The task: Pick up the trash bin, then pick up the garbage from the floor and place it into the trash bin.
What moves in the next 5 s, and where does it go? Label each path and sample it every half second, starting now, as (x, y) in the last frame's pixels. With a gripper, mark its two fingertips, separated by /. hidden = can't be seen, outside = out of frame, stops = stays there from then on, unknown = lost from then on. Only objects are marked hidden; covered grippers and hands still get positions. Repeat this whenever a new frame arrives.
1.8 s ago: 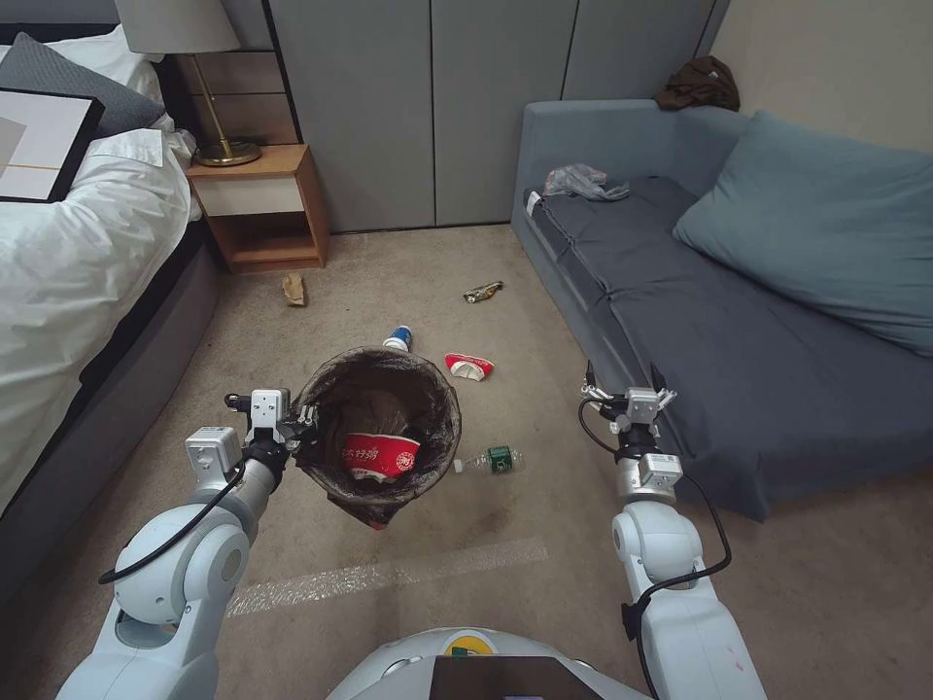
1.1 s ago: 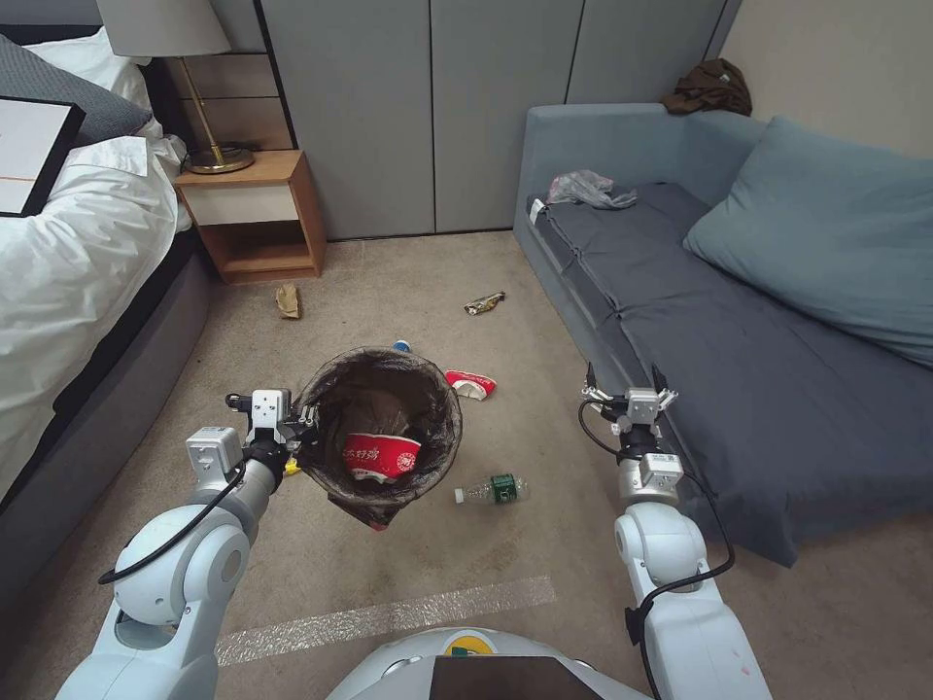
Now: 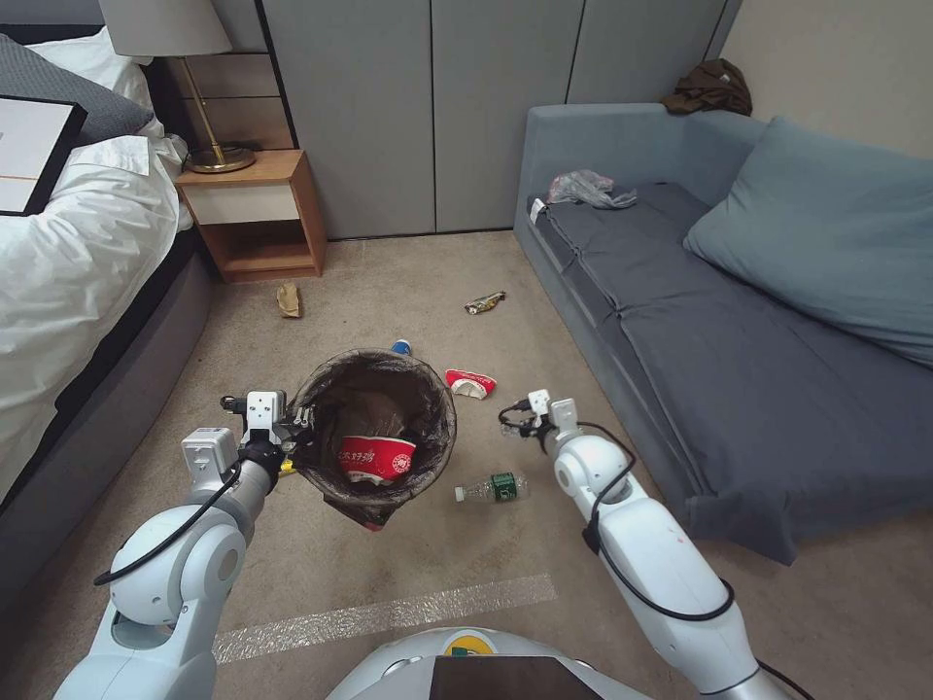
robot's right gripper: (542, 405)/(500, 416) (534, 435)/(496, 456) (519, 449)/(488, 480) (510, 450)/(483, 485) (495, 456)/(470, 493) (489, 472)/(465, 509) (490, 481)/(466, 518) (493, 483)/(470, 518) (490, 489)/(474, 512) (490, 488)/(481, 500) (489, 480)/(481, 491)

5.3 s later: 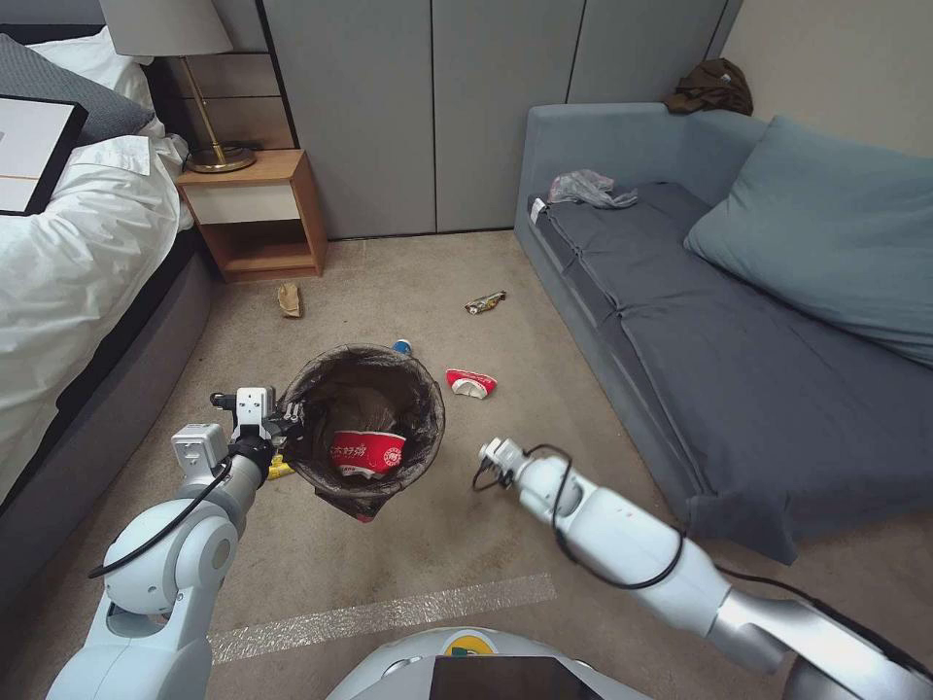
clear plastic bottle with green label: (509, 467) (550, 382) (504, 284) (356, 331) (373, 385) (372, 433) (357, 454) (363, 450) stops
robot's right gripper: (503, 452)/(495, 462) (546, 363)/(533, 370) (493, 254)/(476, 261) (350, 289)/(333, 300) (354, 379)/(338, 389) (379, 392)/(349, 410) (386, 368)/(337, 392) (562, 235)/(507, 242) (673, 360)/(611, 355) (649, 375)/(588, 372) (640, 371)/(580, 369)

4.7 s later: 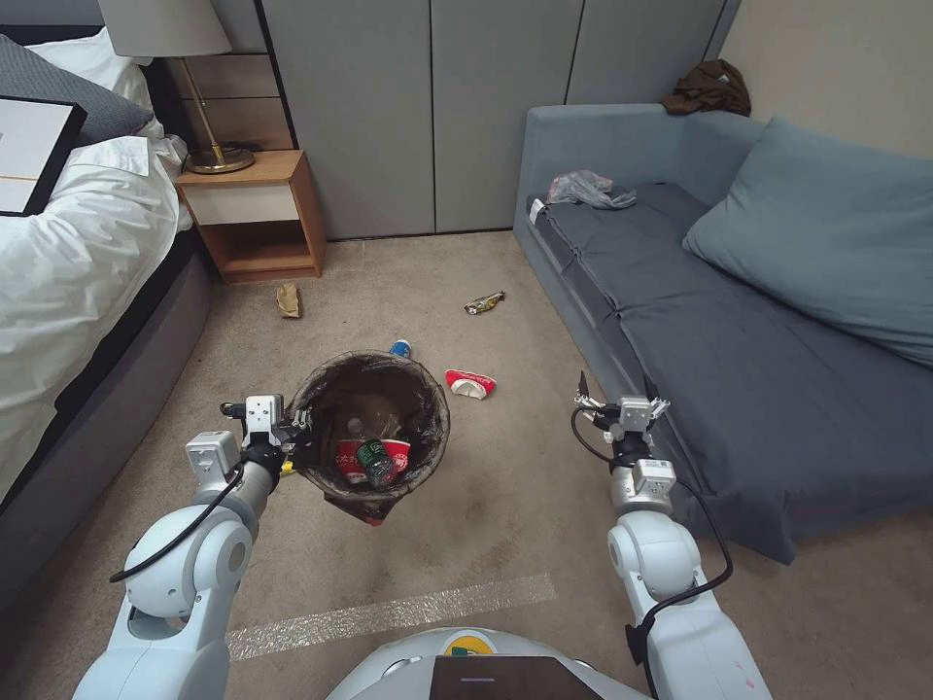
crushed red and white paper cup: (469, 384) (469, 389) (472, 417) (474, 447) (475, 477) (476, 487) (477, 497) stops
colorful snack wrapper: (484, 303) (484, 308) (486, 324) (489, 340) (491, 357) (492, 363) stops
robot's right gripper: (645, 372)/(585, 370) (639, 371)/(580, 369) (637, 373)/(579, 371) (637, 374)/(578, 372) (634, 375)/(575, 374) (632, 370)/(573, 370) (600, 363)/(547, 371) (526, 367)/(489, 391) (486, 418)/(454, 448) (456, 453)/(428, 489) (471, 488)/(444, 526)

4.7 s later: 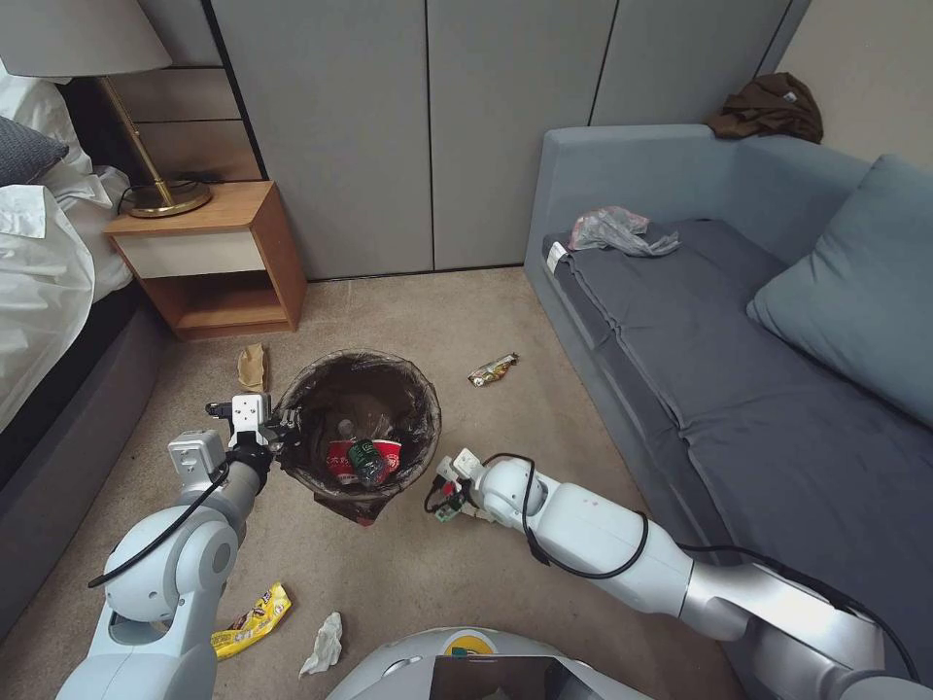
crushed red and white paper cup: (477, 497) (475, 500) (473, 502) (471, 505) (491, 453) (510, 401) (535, 342) (441, 272) (356, 344) (350, 383) (362, 406)
robot's right gripper: (458, 468)/(431, 506) (484, 496)/(457, 533) (497, 507)/(474, 535) (487, 511)/(480, 519) (483, 507)/(482, 509) (494, 465)/(492, 466) (550, 354)/(548, 355) (495, 271)/(492, 272) (364, 346)/(362, 348) (384, 415)/(382, 417) (389, 397)/(366, 413)

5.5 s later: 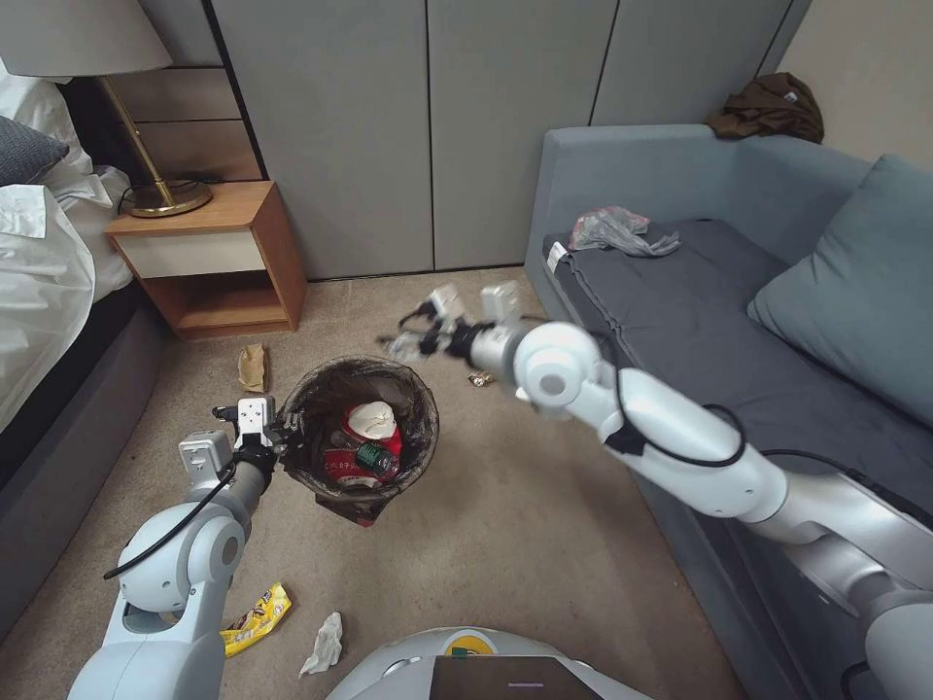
colorful snack wrapper: (493, 369) (493, 369) (493, 369) (493, 373) (495, 385) (496, 397) (497, 413) (499, 438) (502, 467) (506, 492) (507, 503)
robot's right gripper: (431, 307)/(383, 325) (639, 223)/(577, 230) (675, 350)/(609, 349) (663, 355)/(599, 354) (660, 347)/(597, 347) (658, 346)/(595, 346) (655, 347)/(593, 347) (651, 346)/(590, 347) (648, 345)/(588, 346) (647, 346)/(587, 347) (611, 368)/(555, 367)

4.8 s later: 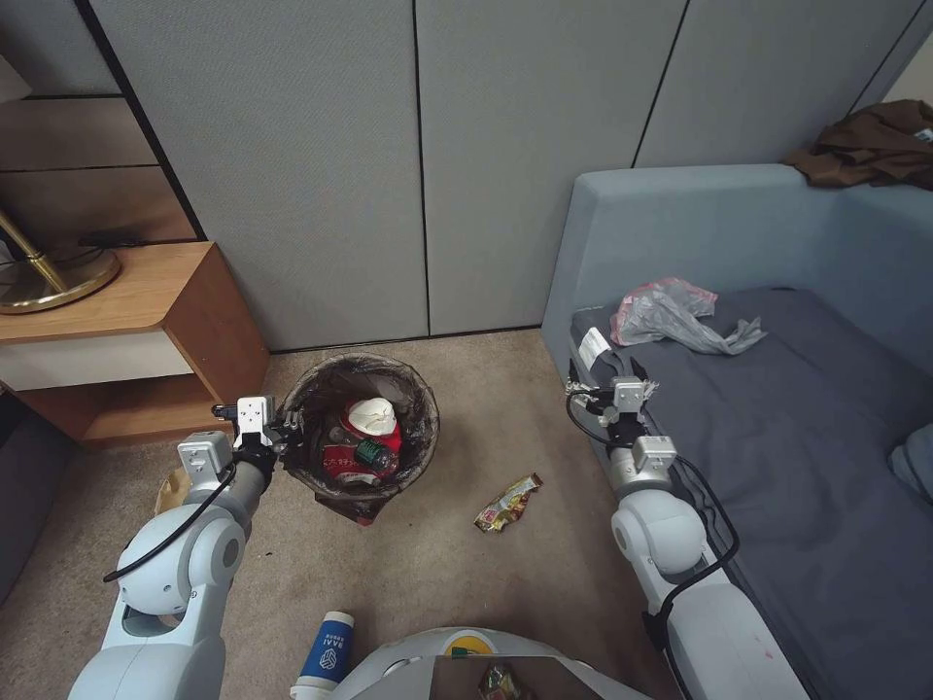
robot's right gripper: (633, 356)/(574, 357) (543, 406)/(498, 393) (526, 435)/(487, 413) (561, 473)/(520, 448) (542, 496)/(503, 470) (544, 510)/(506, 484) (535, 507)/(498, 481) (537, 513)/(500, 488) (538, 515)/(500, 490) stops

